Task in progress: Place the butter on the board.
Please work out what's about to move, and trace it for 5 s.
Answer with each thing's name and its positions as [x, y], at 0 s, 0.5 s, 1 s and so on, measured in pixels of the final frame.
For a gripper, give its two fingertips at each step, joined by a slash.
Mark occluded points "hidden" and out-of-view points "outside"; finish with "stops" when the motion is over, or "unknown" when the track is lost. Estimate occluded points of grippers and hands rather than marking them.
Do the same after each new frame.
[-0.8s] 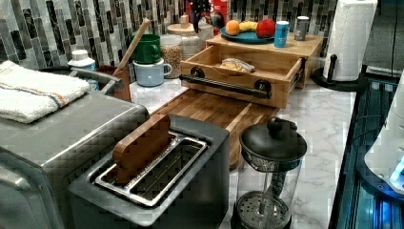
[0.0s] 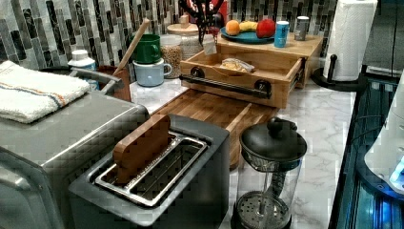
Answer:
white butter box: [210, 43] [207, 65] [213, 100] [213, 112] [204, 111] [199, 112] [198, 122] [197, 126] stops
black robot gripper: [201, 44]/[216, 43] [199, 64]/[213, 67] [204, 99]/[218, 102] [204, 113]/[219, 116] [195, 111]/[210, 116] [189, 112]/[203, 119] [187, 114]/[211, 121] [185, 115]/[217, 122] stops

